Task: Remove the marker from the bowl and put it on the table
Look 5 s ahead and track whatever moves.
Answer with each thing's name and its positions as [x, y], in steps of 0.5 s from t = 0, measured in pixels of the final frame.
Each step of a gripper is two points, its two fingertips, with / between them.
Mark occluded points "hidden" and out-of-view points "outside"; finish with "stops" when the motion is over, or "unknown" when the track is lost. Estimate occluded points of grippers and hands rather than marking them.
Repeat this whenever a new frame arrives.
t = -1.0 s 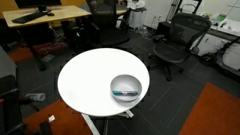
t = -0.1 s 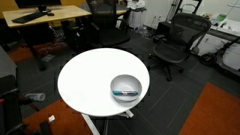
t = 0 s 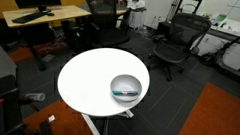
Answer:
gripper: outside [29, 5]/outside [83, 42]/[78, 28] [110, 64]/[106, 49] [119, 78]/[115, 63] [118, 84]/[115, 70] [120, 88]/[118, 74] [122, 91]/[122, 78] [125, 93]/[124, 80] [128, 95]/[126, 82] [129, 97]/[127, 84]

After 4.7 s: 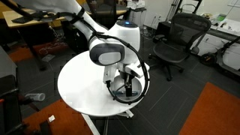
teal-capped marker: [125, 93] [126, 91] [126, 88] [126, 83] [122, 66] [117, 56] [118, 56] [121, 62] [121, 67] [121, 68] [120, 69]
gripper: [129, 96]/[127, 83] [129, 96]/[127, 87] [128, 93]/[128, 90] [130, 85]/[130, 83] [125, 67]/[125, 65] [118, 55]/[118, 53] [122, 57]/[121, 55] [125, 64]/[124, 62] [125, 68]/[124, 66] [124, 69]/[124, 67] [125, 71]/[124, 64]

